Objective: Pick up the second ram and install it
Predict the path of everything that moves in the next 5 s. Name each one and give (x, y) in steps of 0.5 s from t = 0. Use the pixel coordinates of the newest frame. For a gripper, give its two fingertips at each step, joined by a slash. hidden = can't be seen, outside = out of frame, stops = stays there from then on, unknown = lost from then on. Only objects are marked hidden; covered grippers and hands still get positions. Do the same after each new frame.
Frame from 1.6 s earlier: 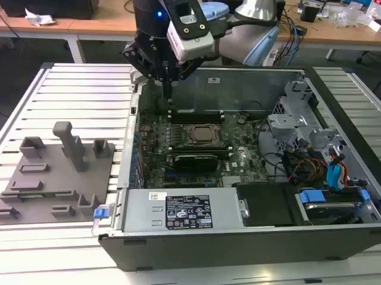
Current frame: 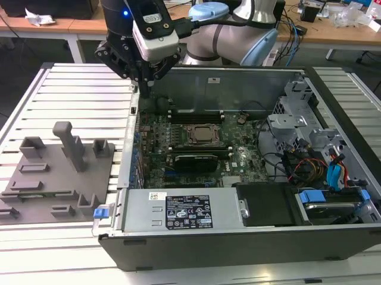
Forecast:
gripper: (134, 112)/(133, 112) (127, 112)/(126, 112) (119, 113)/(118, 113) (111, 114)/(110, 114) (106, 114)/(105, 114) (100, 115)/(99, 115) (94, 115)/(94, 115) (87, 116)/(87, 116) (78, 117)/(78, 117) (67, 118)/(66, 118) (60, 119)/(60, 119)

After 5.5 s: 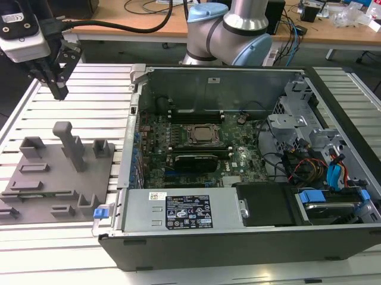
gripper: (51, 119)/(51, 119) (45, 120)/(45, 120) (38, 121)/(38, 121) (32, 121)/(32, 121) (26, 122)/(25, 122) (21, 123)/(20, 123) (13, 123)/(13, 123) (3, 124)/(2, 124) outside outside outside

